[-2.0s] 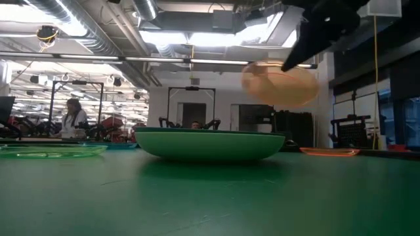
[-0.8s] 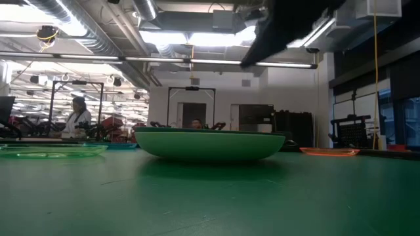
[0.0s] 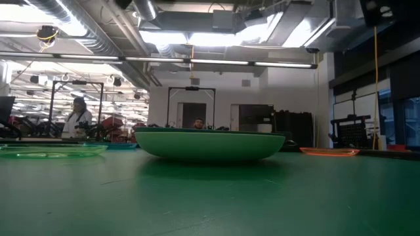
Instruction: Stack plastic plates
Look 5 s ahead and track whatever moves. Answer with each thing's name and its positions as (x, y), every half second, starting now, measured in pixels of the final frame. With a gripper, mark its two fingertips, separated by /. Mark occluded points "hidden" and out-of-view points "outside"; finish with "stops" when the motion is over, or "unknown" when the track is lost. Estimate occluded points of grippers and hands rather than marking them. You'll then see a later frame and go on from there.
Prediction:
translucent green plate: (51, 151) (51, 151) (50, 151) (57, 141) (64, 131) (72, 120) (115, 117) (163, 116) (207, 114) hidden hidden
robot's left gripper: outside (69, 109)/(68, 107) (47, 148)/(45, 152) (47, 156)/(44, 161) (48, 157)/(48, 157) (73, 114)/(73, 114) (144, 59)/(144, 59) (214, 58)/(214, 58) (216, 98)/(216, 98) (212, 93)/(215, 91) (155, 78)/(157, 78)
robot's right gripper: outside outside/(376, 9) (383, 5)/(358, 17) (381, 6)/(356, 18) (381, 7)/(356, 18) (382, 6)/(356, 17) (382, 6)/(356, 17) (376, 9)/(352, 19) stops

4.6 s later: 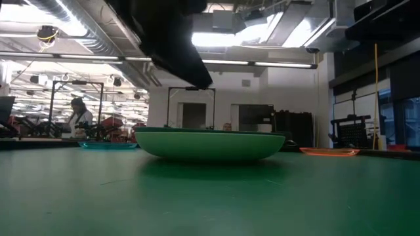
translucent blue plate: (108, 146) (108, 146) (108, 146) (108, 146) (108, 146) (108, 146) (118, 130) (151, 99) (197, 79) (211, 94) (215, 102)
robot's left gripper: (209, 88)/(211, 85) (147, 82)/(149, 83) (122, 103)/(124, 106) (118, 123)/(121, 126) (117, 141)/(119, 144) (119, 147)/(120, 149) (124, 126)/(124, 126) (154, 90)/(154, 90) (197, 59)/(197, 59) (208, 74)/(208, 74) (209, 80)/(209, 79)
robot's right gripper: (377, 9)/(353, 20) (378, 10)/(353, 21) (378, 17)/(354, 27) (346, 36)/(331, 41) (337, 46)/(325, 49) (341, 52)/(327, 55) stops

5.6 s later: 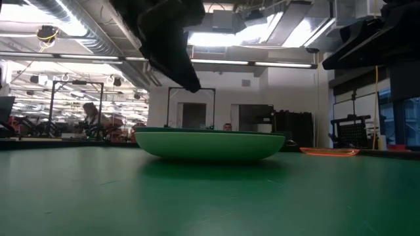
robot's left gripper: (197, 91)/(199, 90) (199, 98)/(204, 95) (189, 106)/(196, 105) (182, 120)/(189, 119) (185, 142)/(192, 139) (189, 142)/(196, 138) (190, 148)/(196, 145) (193, 147)/(193, 147) (195, 143)/(195, 143) (202, 109)/(202, 109) (204, 86)/(204, 86)
robot's right gripper: (340, 52)/(327, 55) (336, 51)/(324, 53) (318, 59)/(311, 60) (312, 64)/(306, 65) (313, 66)/(306, 67) (305, 78)/(300, 78) (307, 78)/(301, 78) (307, 78)/(302, 78) (307, 78)/(302, 79) (309, 81)/(304, 82) (310, 81)/(304, 82)

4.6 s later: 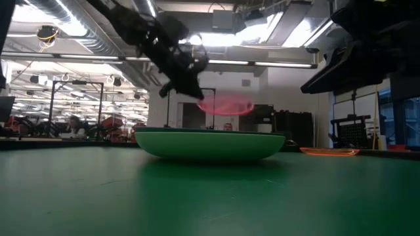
translucent pink plate: (225, 105) (223, 100) (211, 121) hidden hidden hidden hidden hidden hidden hidden hidden
robot's left gripper: (203, 99)/(203, 99) (202, 90)/(202, 90) (198, 107)/(198, 107) (191, 113)/(195, 111) (216, 73)/(218, 69) (207, 52)/(206, 44) (189, 46)/(186, 37) (191, 57)/(190, 49) (190, 59)/(189, 51) (190, 61)/(188, 54) (189, 63)/(187, 56)
robot's right gripper: (309, 81)/(304, 82) (310, 81)/(304, 82) (309, 81)/(304, 82) (309, 81)/(304, 82) (312, 86)/(306, 87) (305, 84)/(302, 85) (294, 103)/(296, 101) (306, 120)/(310, 118) (316, 133)/(321, 132) (312, 151)/(317, 147) (314, 154)/(315, 153)

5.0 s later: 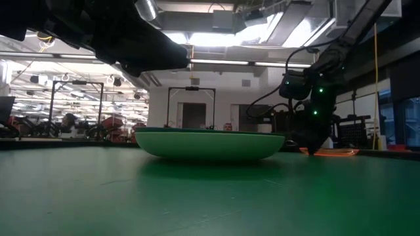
translucent orange plate: (329, 151) (304, 139) (267, 110) (236, 82) (222, 86) (217, 110) (217, 127) (219, 134) stops
robot's left gripper: (189, 63)/(187, 56) (189, 67)/(187, 61) (189, 67)/(188, 61) (185, 41)/(181, 29) outside outside outside (185, 22)/(185, 14) (152, 53)/(151, 52) (130, 61)/(130, 61) (114, 57)/(114, 57)
robot's right gripper: (314, 154)/(315, 153) (300, 134)/(300, 134) (267, 100)/(267, 100) (246, 40)/(246, 41) (232, 59)/(232, 60) (231, 88)/(231, 89) (239, 52)/(238, 57) (292, 8)/(287, 17) (328, 43)/(323, 48) (347, 31)/(346, 32) (361, 25)/(361, 26)

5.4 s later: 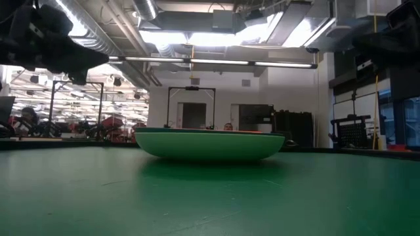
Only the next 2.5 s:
robot's right gripper: (360, 33)/(360, 33) (357, 41)/(356, 41) stops

